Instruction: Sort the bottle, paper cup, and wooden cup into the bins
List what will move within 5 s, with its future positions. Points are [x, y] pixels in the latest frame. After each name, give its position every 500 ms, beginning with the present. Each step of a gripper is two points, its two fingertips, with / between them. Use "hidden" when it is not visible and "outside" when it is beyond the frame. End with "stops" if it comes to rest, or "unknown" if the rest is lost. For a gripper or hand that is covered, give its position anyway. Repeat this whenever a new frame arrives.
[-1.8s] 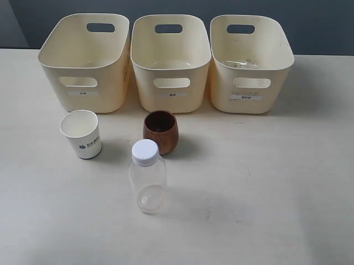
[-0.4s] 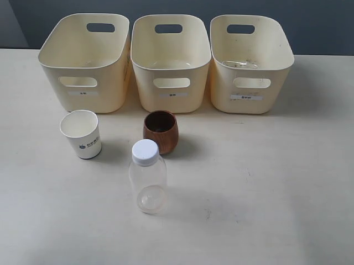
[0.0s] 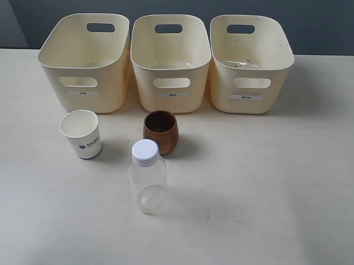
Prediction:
black robot gripper: outside outside outside [264, 117]/[271, 110] [210, 135]/[232, 115] [149, 149]/[183, 119] [134, 144]/[164, 118] [125, 146]/[155, 119] [115, 156]/[145, 126] [122, 161]/[152, 132] [128, 157]/[155, 134]

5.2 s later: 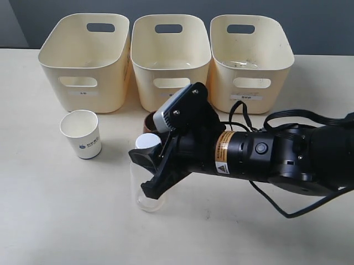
clear plastic bottle with white cap: [149, 173] [163, 107] [240, 7] [246, 9] [252, 11] [252, 22] [248, 34] hidden hidden hidden hidden
black robot gripper: [130, 155]/[155, 135] [149, 87]/[173, 67] [237, 0]/[254, 0] [240, 0]/[257, 0] [243, 0]/[260, 0] [242, 6]/[259, 4] [235, 17]/[253, 13] [222, 34]/[232, 28] [209, 51]/[212, 42] [195, 72]/[193, 60] [177, 91]/[182, 85]

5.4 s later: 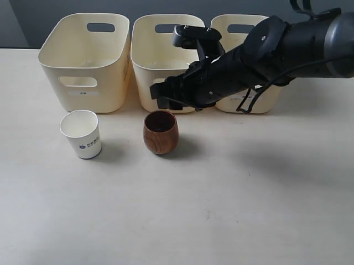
brown wooden cup: [161, 132] [161, 132] [163, 136] [144, 91] [96, 32] [75, 16] [99, 48] [101, 61] hidden hidden [107, 63]
black robot gripper: [162, 106]/[173, 105] [159, 123]/[174, 122] [159, 133]/[170, 136] [146, 91]/[154, 97] [104, 33]/[112, 40] [81, 18]/[89, 26] [89, 28]/[91, 20] [90, 40]/[83, 32] [71, 60]/[89, 61] [79, 97]/[103, 96] [89, 123]/[109, 119]

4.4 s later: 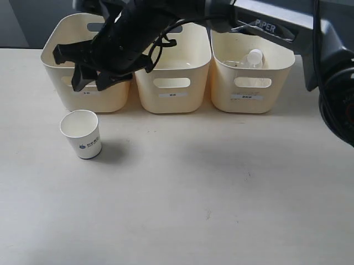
white paper cup: [81, 134] [81, 134] [80, 135] [79, 136] [79, 125] [100, 74] [140, 24] [162, 33] [173, 53] [184, 67] [183, 67]
black robot gripper: [76, 89]/[100, 88] [89, 123]/[110, 119] [89, 125]/[105, 122] [90, 127]/[100, 126] [91, 116]/[98, 115] [114, 63]/[120, 62] [155, 15]/[161, 14] [175, 27]/[181, 27] [172, 32]/[190, 31] [169, 34]/[199, 31] outside

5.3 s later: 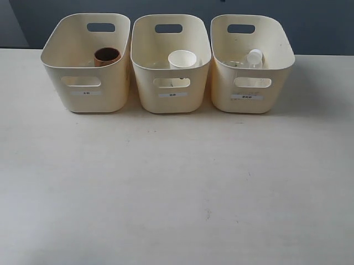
black robot gripper: outside outside outside [342, 143]/[352, 125] [295, 170]/[326, 157] [296, 178]/[327, 168] [302, 189]/[333, 190] [307, 189]/[338, 190] outside outside outside

